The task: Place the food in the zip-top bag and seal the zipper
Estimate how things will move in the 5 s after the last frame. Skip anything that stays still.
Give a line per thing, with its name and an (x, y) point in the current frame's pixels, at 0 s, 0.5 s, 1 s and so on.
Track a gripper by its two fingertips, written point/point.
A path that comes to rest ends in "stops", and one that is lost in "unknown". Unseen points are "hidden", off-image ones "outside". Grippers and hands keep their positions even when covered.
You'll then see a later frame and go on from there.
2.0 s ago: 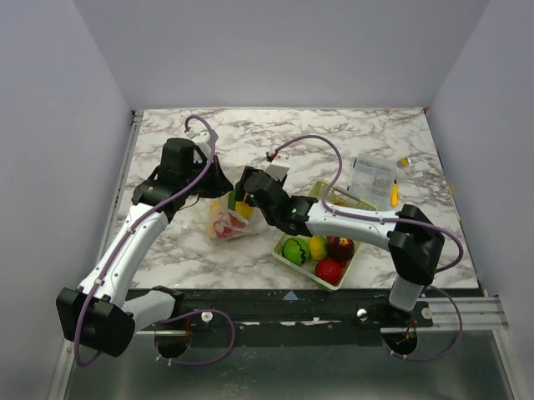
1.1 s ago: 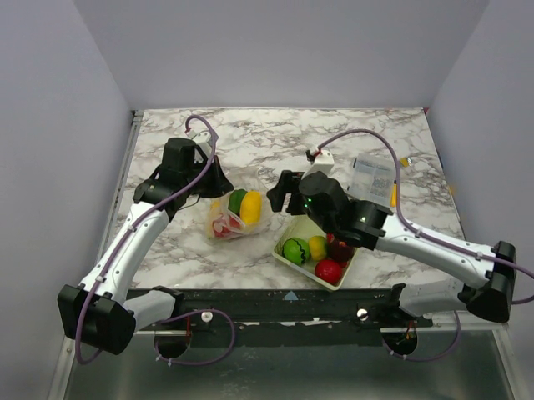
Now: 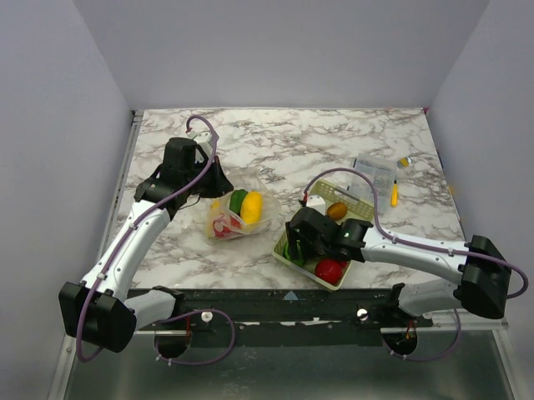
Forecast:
small striped watermelon: (295, 251) (295, 248) (295, 241) (271, 220) (246, 200) (243, 208) (243, 214) stops
red chili pepper: (337, 252) (337, 252) (337, 252) (337, 252) (337, 252) (337, 252) (337, 252) (337, 252) (335, 252) (329, 241) (306, 210)
robot's right gripper: (290, 250)/(313, 246) (286, 251)/(309, 246) (289, 238)/(308, 235) (292, 221)/(310, 219) (246, 196)/(264, 191) (231, 205)/(257, 196) (260, 192)/(286, 187) (331, 220)/(345, 223) (328, 239)/(337, 240) (328, 240)/(333, 240) (308, 203)/(312, 203)

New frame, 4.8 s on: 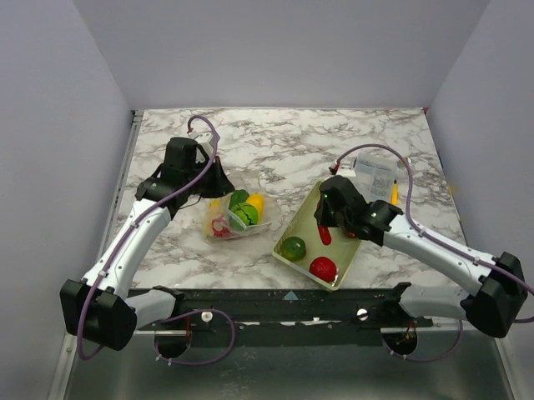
red chili pepper: (322, 223) (281, 188) (253, 182) (242, 186) (240, 202) stops
robot's right gripper: (318, 214)/(322, 214) (274, 182)/(276, 180) (248, 190)/(249, 186) (237, 185)/(243, 174) (248, 169)/(257, 159) (290, 181)/(306, 180) (313, 199)/(330, 206) (320, 204)/(336, 215) (319, 197)/(335, 211) (322, 203)/(337, 215) (326, 202)/(335, 209)

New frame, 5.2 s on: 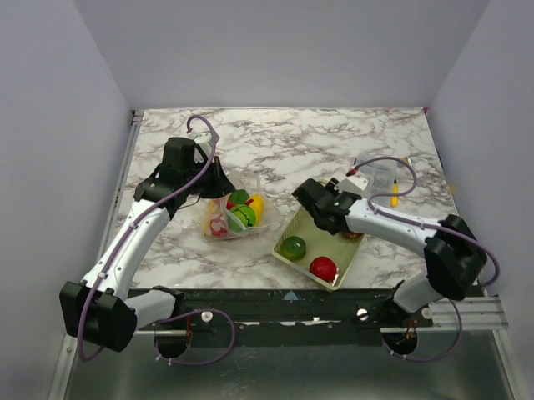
clear zip-top bag: (239, 209) (239, 209) (238, 209) (237, 209) (237, 209) (237, 209) (236, 209) (242, 211) (248, 213) stops
small striped watermelon: (242, 217) (242, 217) (242, 217) (241, 218) (241, 218) (240, 218) (236, 221) (236, 223) (237, 224) stops
orange-brown oval fruit: hidden hidden (255, 200) (239, 195) (236, 193) hidden hidden hidden hidden hidden hidden
dark green avocado: (238, 202) (238, 202) (238, 202) (238, 202) (238, 202) (238, 202) (237, 202) (253, 207) (266, 213) (265, 216) (262, 215)
robot's left gripper: (234, 187)/(234, 187) (234, 187)/(234, 187) (234, 187)/(234, 187) (234, 187)/(235, 187) (234, 187)/(234, 187) (234, 187)/(234, 187) (236, 187)/(236, 187) (245, 189)/(250, 190) (247, 189)/(247, 189) (242, 190)/(242, 190) (246, 193)/(249, 194)
robot's right gripper: (326, 198)/(335, 205) (297, 207)/(307, 207) (252, 206)/(258, 201) (241, 202)/(255, 195) (259, 201)/(277, 194) (268, 216)/(277, 213) (261, 210)/(261, 210) (254, 195)/(254, 195) (249, 184)/(249, 184) (257, 193)/(257, 193) (255, 191)/(255, 191)

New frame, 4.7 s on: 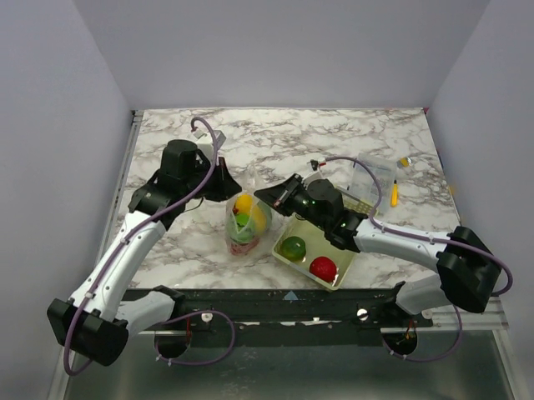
clear zip-top bag: (248, 216) (245, 215) (243, 215) (243, 214) (246, 215) (251, 220) (252, 222) (252, 226) (248, 229) (245, 231) (245, 232)
yellow mango: (251, 213) (251, 215) (250, 216) (248, 214) (248, 216) (254, 222) (255, 223) (255, 224) (251, 225) (249, 226) (247, 230)
small striped watermelon: (242, 227) (237, 228) (233, 228) (230, 228) (232, 233) (235, 237) (236, 238) (237, 239) (234, 242) (232, 243) (228, 246)
dark green avocado: (263, 216) (261, 215) (259, 214) (259, 211) (263, 213) (270, 221) (271, 222) (272, 222) (270, 220) (269, 219) (269, 223)
robot's left gripper: (242, 188)/(242, 188) (247, 195)/(254, 197) (249, 202)/(257, 205) (245, 199)/(245, 199) (245, 208)/(246, 208) (248, 211)/(248, 212) (249, 211)/(249, 212) (249, 211)/(249, 212) (239, 198)/(247, 205) (247, 179)/(258, 187) (254, 183)/(256, 185)
robot's right gripper: (256, 192)/(256, 192) (252, 193)/(252, 193) (250, 194)/(250, 194) (255, 186)/(264, 191) (275, 199)/(281, 185) (271, 198)/(274, 178) (266, 196)/(270, 184) (266, 196)/(266, 194) stops

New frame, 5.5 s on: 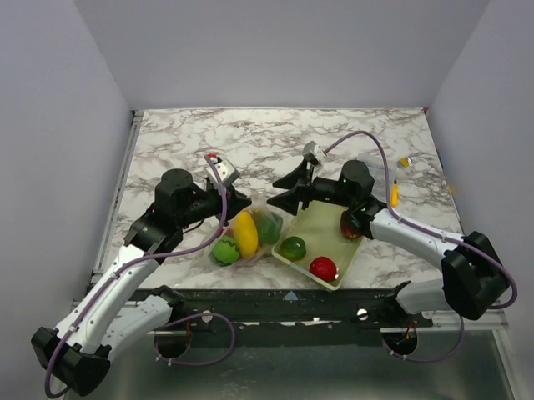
robot's left gripper: (251, 199)/(251, 199) (254, 200)/(254, 200) (252, 195)/(257, 201) (254, 183)/(261, 192) (258, 185)/(265, 195) (261, 189)/(264, 194) (259, 191)/(260, 193) (256, 196)/(258, 198) (251, 203)/(257, 212) (251, 206)/(252, 206) (251, 207)/(252, 207)
robot's right gripper: (267, 200)/(272, 185) (261, 206)/(258, 191) (257, 200)/(257, 200) (257, 196)/(257, 196) (256, 197)/(256, 197) (254, 199)/(254, 199) (254, 202)/(254, 202) (253, 202)/(253, 202) (254, 199)/(254, 199) (257, 203)/(258, 198) (266, 197)/(267, 182)

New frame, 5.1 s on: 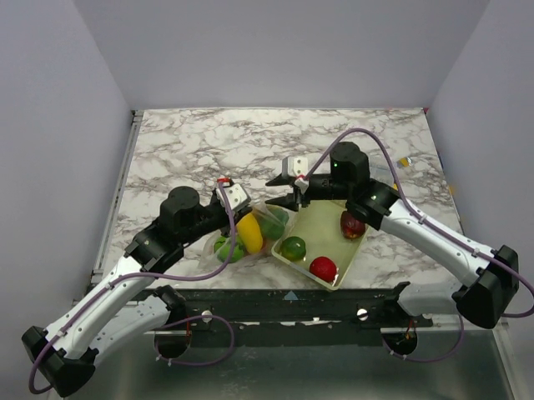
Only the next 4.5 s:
robot's left gripper: (252, 207)/(252, 208) (252, 207)/(252, 208) (252, 208)/(253, 208) (253, 210)/(254, 211) (251, 218)/(251, 219) (252, 219)/(252, 219) (253, 218)/(253, 219) (253, 218)/(253, 219) (253, 218)/(254, 220) (250, 210)/(254, 218)
robot's right gripper: (265, 202)/(265, 187) (257, 214)/(256, 203) (253, 209)/(253, 202) (254, 207)/(253, 206) (245, 219)/(245, 217) (255, 236)/(253, 217) (257, 217)/(257, 212) (258, 215)/(258, 213) (257, 212)/(257, 212) (255, 209)/(255, 209)

